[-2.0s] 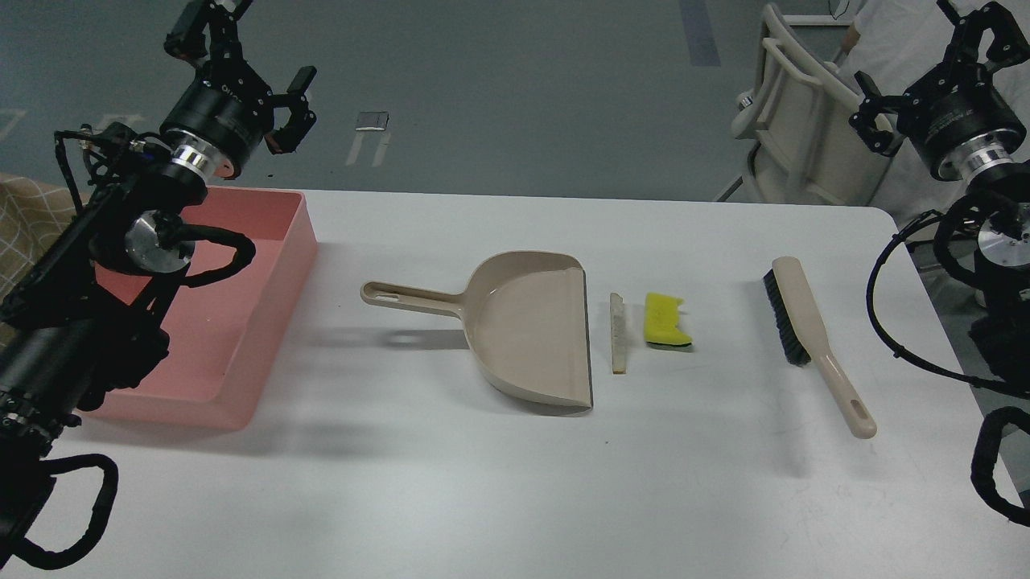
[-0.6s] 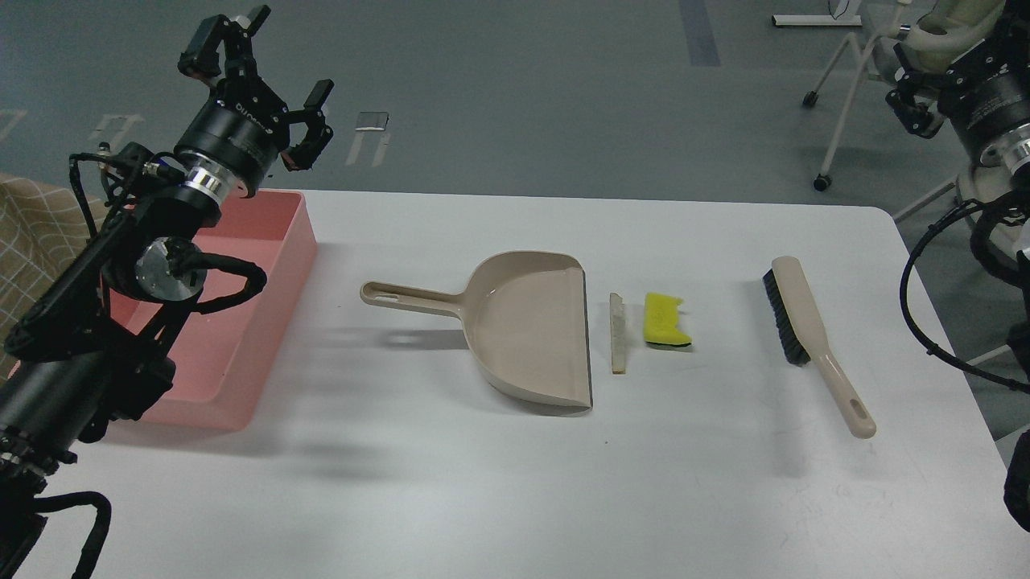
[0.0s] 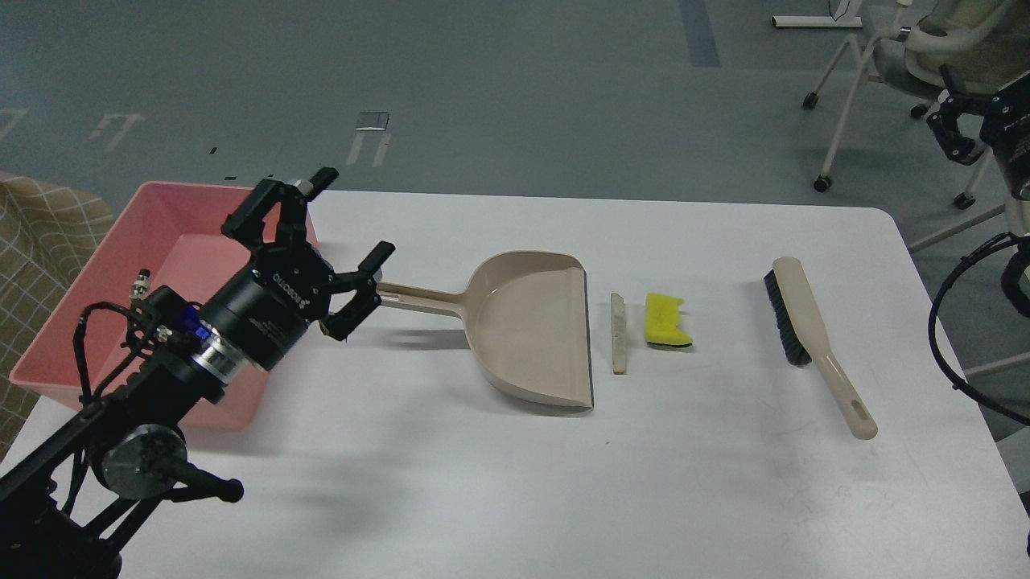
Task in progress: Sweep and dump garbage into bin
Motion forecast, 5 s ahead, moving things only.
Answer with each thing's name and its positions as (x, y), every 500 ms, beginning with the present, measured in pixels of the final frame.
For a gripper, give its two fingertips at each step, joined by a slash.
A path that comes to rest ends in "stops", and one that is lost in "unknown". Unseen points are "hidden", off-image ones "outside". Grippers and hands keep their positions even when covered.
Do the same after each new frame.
beige dustpan: (512, 325) (512, 325) (512, 325) (512, 325) (512, 325) (512, 319) (520, 292) (536, 267) (533, 281) (533, 291) (536, 301)
robot's left gripper: (344, 186)/(393, 253) (407, 276)/(420, 315) (381, 271)/(388, 312) (390, 268)/(397, 308) (410, 273)/(412, 301) (407, 279)/(408, 293) (409, 276)/(410, 284) (421, 255)/(421, 255) (421, 265)/(421, 265) (426, 275)/(426, 275) (427, 279)/(427, 279)
robot's right gripper: outside/(957, 62) outside/(955, 87) outside/(958, 116) outside/(958, 130) outside/(959, 134) outside/(960, 136) outside/(968, 144) outside/(1008, 167) (1005, 222)/(1005, 265) (935, 273)/(955, 295) (892, 325)/(924, 343)

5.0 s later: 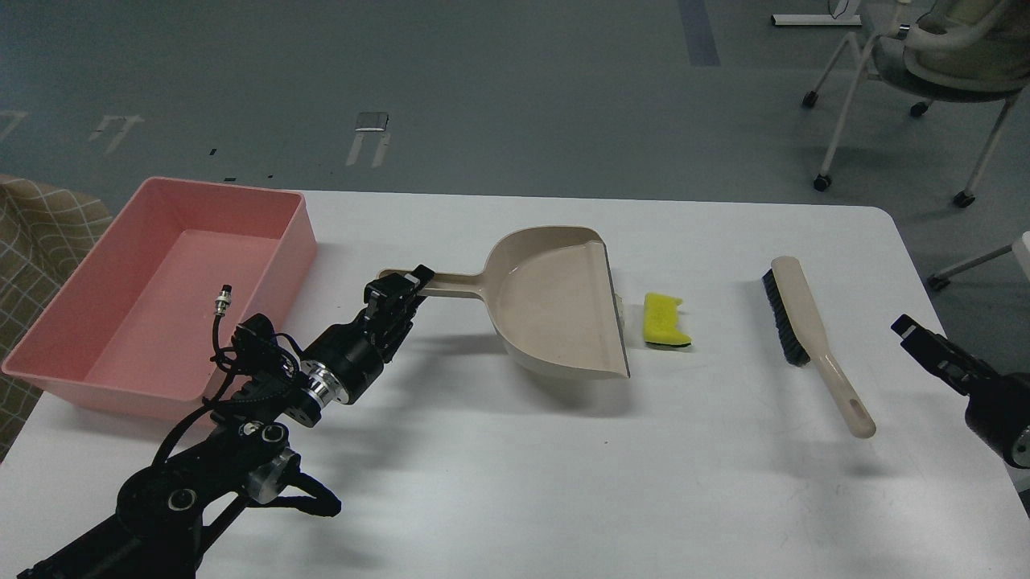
beige dustpan: (536, 301) (536, 299) (536, 298) (536, 298) (533, 298) (528, 299) (508, 306) (514, 321) stops
beige hand brush with black bristles: (809, 333) (809, 333) (808, 335) (808, 335) (800, 335) (779, 319) (758, 313) (729, 339) (680, 350) (604, 345) (641, 341)
yellow sponge piece: (665, 320) (665, 320) (665, 320) (665, 320) (665, 320) (665, 320) (665, 320) (665, 320) (632, 320) (551, 323) (570, 325)
triangular bread slice: (618, 333) (618, 333) (618, 333) (618, 333) (618, 333) (618, 333) (616, 333) (615, 333) (606, 334) (527, 346) (522, 346)
robot's left gripper: (427, 279)/(427, 279) (425, 278)/(425, 278) (426, 277)/(426, 277) (425, 277)/(425, 277) (423, 278)/(423, 278) (420, 279)/(420, 279) (401, 282)/(401, 282) (411, 297)/(411, 297) stops
robot's right gripper: (896, 324)/(926, 342) (830, 344)/(866, 361) (799, 348)/(828, 359) (808, 355)/(827, 362) (809, 357)/(814, 359) (786, 343)/(792, 345) (769, 335)/(774, 337) (742, 356)/(748, 359) (680, 377)/(686, 380) (609, 374)/(615, 375) (642, 351)/(649, 353)

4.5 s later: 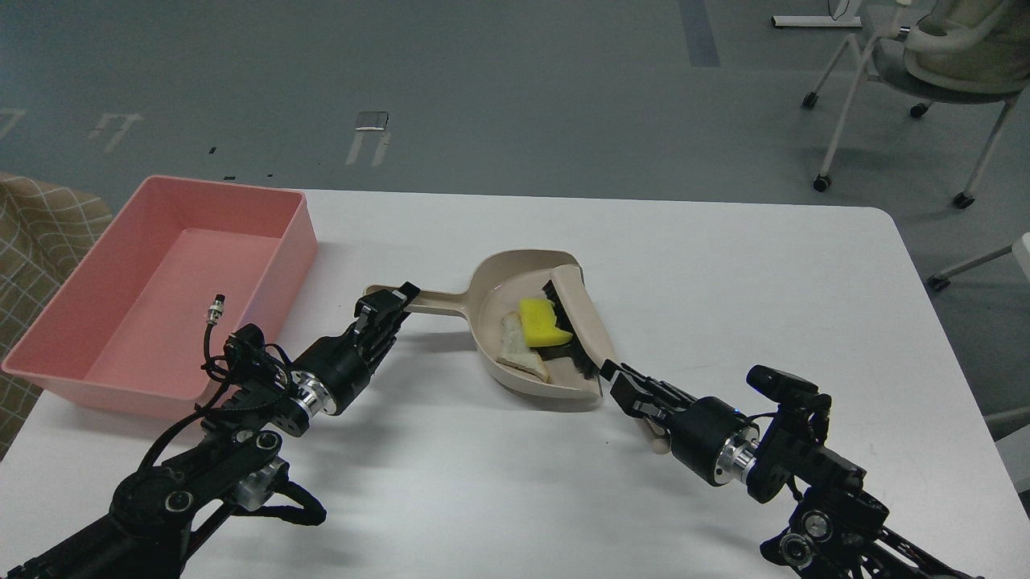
beige dustpan: (515, 323) (517, 320) (519, 317) (518, 317) (515, 320) (516, 315) (517, 312) (517, 312) (526, 306) (536, 293) (536, 289)
beige hand brush with black bristles: (597, 344) (645, 340) (693, 337) (684, 345) (623, 349) (560, 315) (570, 289) (603, 256) (567, 245) (571, 241) (575, 234)
yellow sponge piece: (544, 323) (572, 325) (601, 327) (611, 332) (593, 334) (537, 321) (547, 305) (580, 285) (542, 280) (544, 259) (544, 254)
triangular bread slice: (520, 347) (522, 346) (524, 344) (521, 345) (519, 347) (511, 336) (509, 335) (510, 335) (520, 328) (529, 319) (529, 315)
robot's left gripper: (412, 295)/(412, 295) (411, 292)/(411, 292) (411, 289)/(411, 289) (413, 292)/(413, 292) (412, 294)/(412, 294) (412, 290)/(412, 290) (411, 287)/(411, 287) (412, 289)/(412, 289) (418, 281)/(418, 281) (424, 270)/(424, 270) (425, 270)/(425, 270)
robot's right gripper: (606, 370)/(613, 372) (649, 348)/(657, 350) (732, 341)/(739, 344) (676, 366)/(683, 369) (625, 371)/(633, 375) (564, 335)/(573, 338) (580, 309)/(589, 312) (616, 279)/(623, 284) (577, 266)/(585, 272) (579, 261)/(587, 267) (584, 251)/(591, 258)

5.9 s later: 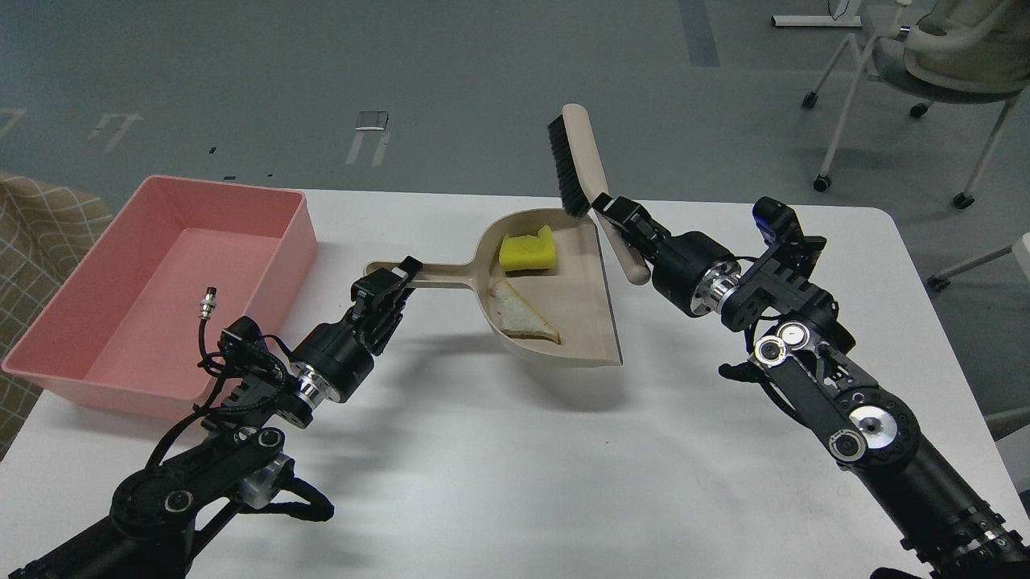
beige dustpan: (530, 286) (524, 285) (504, 259) (385, 186) (199, 160) (103, 142) (99, 162) (121, 151) (131, 82) (318, 133) (505, 251)
beige hand brush with black bristles: (591, 180) (717, 221) (803, 277) (828, 289) (833, 285) (838, 277) (842, 264) (842, 259) (842, 260) (887, 281) (913, 316)
yellow sponge piece: (528, 251) (522, 253) (506, 232) (394, 180) (212, 160) (111, 142) (213, 261) (235, 319) (224, 338) stops
triangular bread slice: (521, 314) (517, 312) (503, 289) (393, 226) (217, 196) (119, 181) (119, 218) (229, 275) hidden hidden hidden
robot's left gripper: (416, 270)/(416, 270) (410, 268)/(410, 268) (399, 259)/(399, 259) (257, 180)/(257, 180) (65, 192)/(65, 192) outside outside outside outside (191, 94)/(191, 94) (399, 221)/(399, 221)
robot's right gripper: (598, 201)/(604, 209) (715, 231)/(722, 238) (816, 296)/(824, 302) (838, 309)/(846, 316) (840, 306)/(848, 313) (845, 295)/(853, 302) (852, 279)/(858, 288) (850, 279)/(854, 288) (848, 278)/(853, 287) (903, 298)/(910, 306) (935, 335)/(944, 342)

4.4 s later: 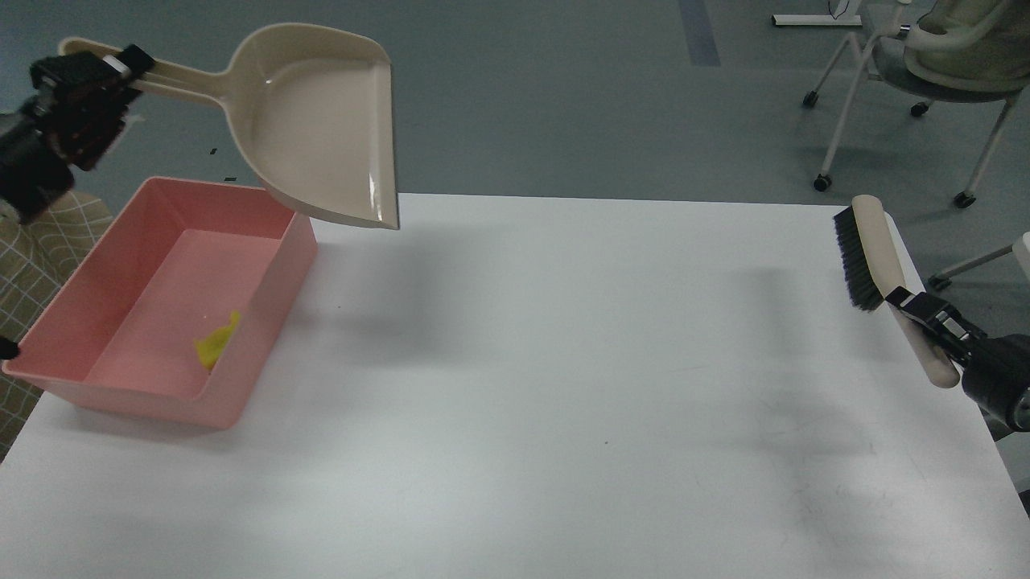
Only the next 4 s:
beige dustpan: (296, 119) (498, 246) (558, 296) (578, 322) stops
beige hand brush with black bristles: (884, 277) (917, 315) (878, 322) (848, 334) (818, 346) (795, 354) stops
robot's left gripper: (150, 70)/(150, 70) (381, 213)/(381, 213) (471, 277)/(471, 277) (473, 285)/(470, 312) (445, 269)/(440, 309) (420, 254)/(415, 294) (359, 179)/(362, 225) (206, 42)/(257, 107) (130, 22)/(202, 86)
robot's right gripper: (894, 295)/(901, 303) (928, 332)/(938, 340) (910, 335)/(920, 342) (852, 356)/(862, 362) (834, 360)/(851, 372) (828, 351)/(857, 372) (907, 222)/(935, 265) (867, 126)/(858, 183) (879, 15)/(826, 87)

